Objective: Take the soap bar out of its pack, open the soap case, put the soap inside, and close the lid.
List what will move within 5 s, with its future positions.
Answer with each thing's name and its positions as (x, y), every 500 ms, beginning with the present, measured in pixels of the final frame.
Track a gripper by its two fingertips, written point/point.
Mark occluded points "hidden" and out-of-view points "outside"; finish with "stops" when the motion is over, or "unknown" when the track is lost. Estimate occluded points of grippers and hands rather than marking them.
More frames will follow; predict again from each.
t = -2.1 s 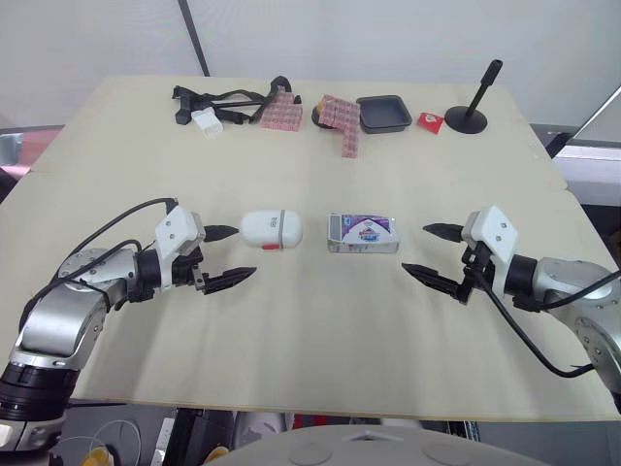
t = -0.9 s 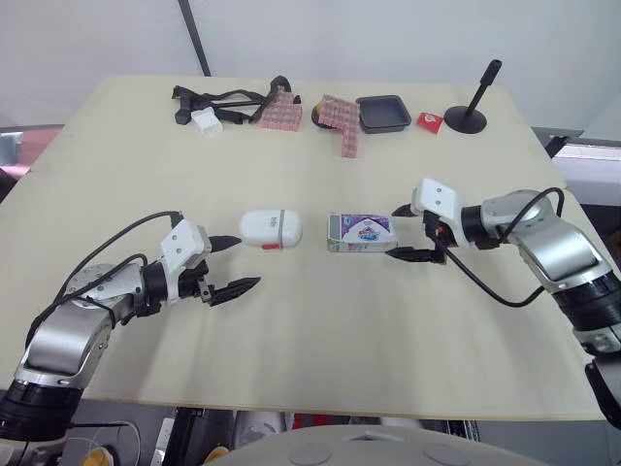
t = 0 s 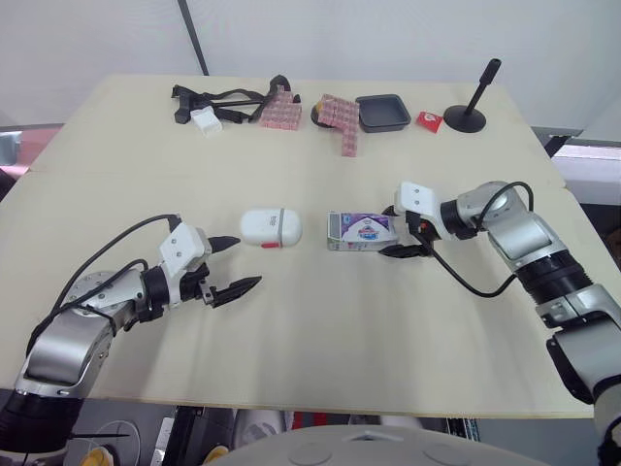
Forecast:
purple and white soap carton: (362, 232) (363, 231) (375, 234) (387, 232) (406, 228) (437, 226) (482, 206) (496, 210) (497, 216) (496, 216) (492, 215)
green soap bar: hidden (351, 234) (361, 237) (369, 236) (369, 233) (370, 235) (376, 236) (377, 237) (377, 237) (375, 237) (372, 236)
white soap case body with red tab: (262, 228) (263, 226) (264, 225) (264, 225) (265, 225) (268, 224) (274, 224) (276, 223) (274, 223) (271, 224) (269, 224)
white soap case lid: (292, 227) (293, 225) (294, 224) (294, 224) (295, 224) (298, 223) (303, 223) (305, 223) (304, 223) (301, 224) (299, 224)
left gripper: (241, 240)/(262, 278) (241, 237)/(263, 274) (242, 233)/(264, 271) (250, 230)/(270, 269) (256, 228)/(274, 268) (258, 228)/(274, 269) (263, 225)/(277, 268) (271, 225)/(281, 269) (268, 220)/(279, 262) (260, 212)/(273, 253) (234, 213)/(251, 251)
right gripper: (381, 214)/(378, 251) (383, 216)/(376, 250) (396, 221)/(388, 253) (409, 222)/(402, 251) (429, 219)/(424, 247) (463, 219)/(458, 246) (496, 198)/(482, 230) (506, 191)/(484, 231) (478, 192)/(453, 232) (431, 199)/(408, 239) (393, 223)/(376, 262)

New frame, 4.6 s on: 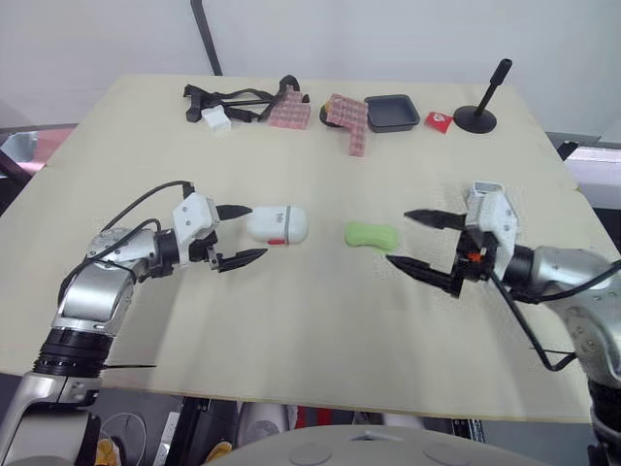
white soap case body with red tab: (269, 224) (269, 224) (270, 224) (273, 224) (276, 224) (281, 226) (284, 236) (279, 263) (281, 272) stops
white soap case lid: (299, 224) (299, 224) (300, 224) (302, 224) (305, 224) (310, 225) (314, 235) (313, 262) (316, 271) stops
left gripper: (253, 210)/(268, 249) (227, 215)/(245, 251) (229, 217)/(244, 253) (249, 209)/(258, 244) (266, 205)/(271, 241) (277, 206)/(281, 244) (280, 216)/(283, 255) (277, 239)/(277, 284) (279, 246)/(279, 294) stops
right gripper: (404, 214)/(385, 255) (389, 226)/(373, 264) (381, 228)/(367, 269) (378, 232)/(362, 274) (378, 236)/(360, 278) (380, 237)/(361, 278) (370, 241)/(357, 274) (343, 258)/(344, 268) (324, 270)/(330, 273) (312, 262)/(320, 273) (309, 259)/(317, 272)

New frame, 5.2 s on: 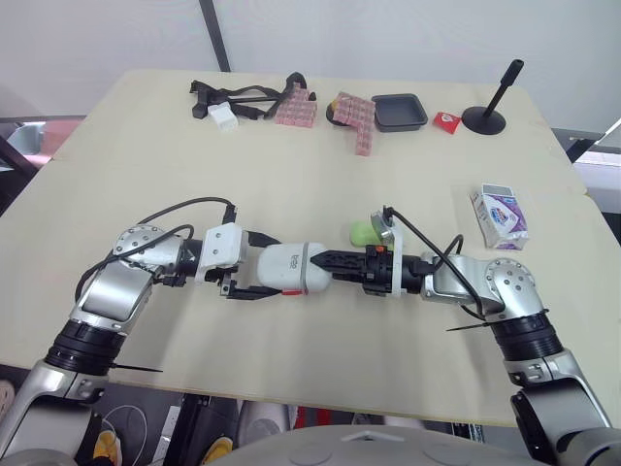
white soap case body with red tab: (283, 268) (286, 272) (278, 263) (276, 255) (279, 249) (284, 247) (284, 246) (284, 245) (282, 243) (291, 232) (313, 229)
white soap case lid: (319, 267) (325, 271) (337, 265) (385, 261) (458, 263) (484, 265) (475, 263) (466, 260) hidden hidden hidden
gray ribbed soap tray: hidden hidden (287, 263) (285, 255) (288, 250) (291, 248) (292, 247) (292, 246) (290, 243) (298, 233) (322, 233)
left gripper: (282, 243)/(282, 291) (285, 246)/(284, 295) (274, 240)/(275, 287) (272, 233)/(274, 279) (276, 228)/(277, 273) (280, 226)/(281, 270) (280, 225)/(281, 268) (280, 224)/(281, 267) (278, 222)/(280, 264) (284, 211)/(287, 252) (310, 208)/(309, 247)
right gripper: (310, 259)/(317, 271) (315, 264)/(322, 274) (327, 258)/(335, 269) (374, 258)/(380, 265) (444, 259)/(449, 265) (459, 247)/(460, 263) (435, 224)/(428, 256) (411, 201)/(397, 249) (397, 225)/(389, 276) (394, 227)/(384, 276) (390, 231)/(378, 277)

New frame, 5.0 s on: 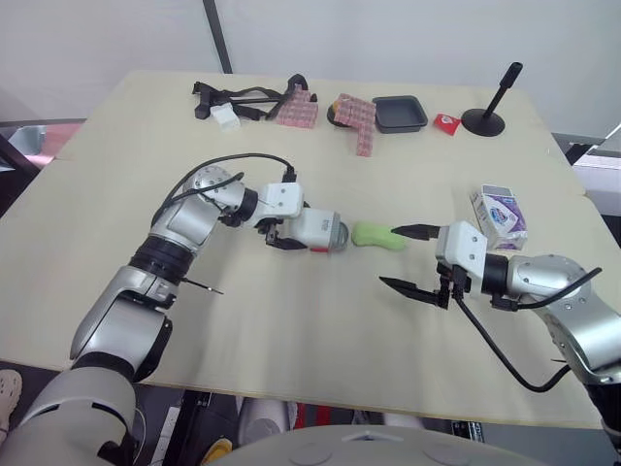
white soap case body with red tab: (313, 229) (304, 228) (295, 226) (284, 223) (274, 220) (270, 218) (243, 222) (238, 223) (245, 228) (250, 233) (251, 233)
left gripper: (310, 208)/(309, 247) (300, 208)/(298, 245) (290, 206)/(288, 242) (279, 203)/(277, 239) (268, 199)/(266, 235) (264, 198)/(262, 234) (237, 203)/(239, 242) (232, 202)/(235, 242) (233, 210)/(234, 249) (229, 202)/(231, 242) (249, 192)/(254, 235)
right gripper: (390, 231)/(378, 277) (388, 232)/(377, 279) (386, 233)/(375, 280) (385, 234)/(374, 282) (383, 235)/(373, 283) (382, 236)/(373, 283) (384, 233)/(373, 280) (383, 230)/(373, 277) (382, 229)/(372, 276) (383, 225)/(372, 272) (393, 216)/(381, 261)

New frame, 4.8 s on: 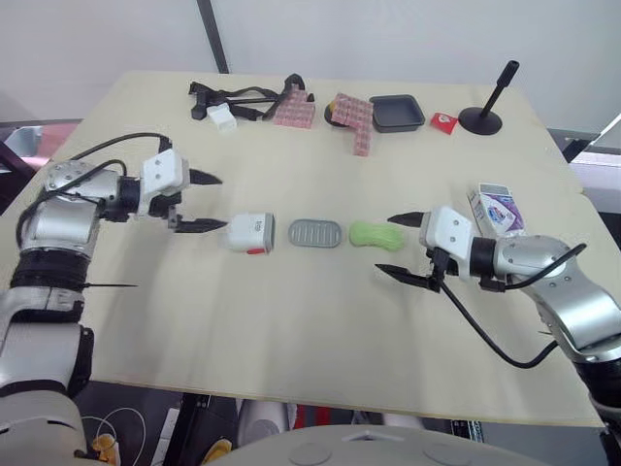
left gripper: (222, 182)/(228, 223) (289, 207)/(294, 251) (282, 206)/(289, 250) (276, 205)/(284, 249) (276, 205)/(284, 249) (275, 206)/(284, 249) (275, 206)/(284, 249) (275, 206)/(284, 249) (275, 206)/(284, 249) (275, 212)/(282, 255) (275, 213)/(282, 256)
right gripper: (386, 219)/(375, 264) (404, 212)/(390, 255) (391, 210)/(380, 251) (380, 209)/(371, 248) (375, 212)/(369, 250) (371, 216)/(366, 253) (369, 217)/(365, 254) (369, 217)/(365, 254) (369, 217)/(365, 254) (371, 205)/(362, 241) (372, 214)/(363, 250)

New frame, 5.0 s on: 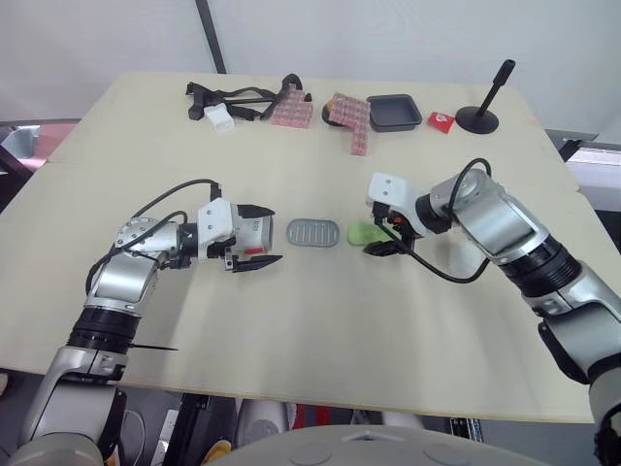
green soap bar: (374, 235) (374, 235) (368, 232) (339, 227) (320, 230) (313, 231) stops
left gripper: (275, 213)/(282, 256) (275, 212)/(282, 256) (271, 211)/(279, 254) (250, 207)/(259, 249) (234, 204)/(243, 246) (232, 205)/(242, 247) (233, 206)/(241, 248) (232, 210)/(236, 250) (231, 213)/(233, 253) (233, 214)/(236, 254) (235, 215)/(239, 255)
right gripper: (372, 214)/(363, 250) (369, 217)/(360, 250) (366, 220)/(359, 243) (340, 215)/(331, 240) (320, 218)/(313, 243) (313, 209)/(304, 238) (319, 196)/(308, 232) (339, 201)/(324, 241) (355, 206)/(338, 247) stops

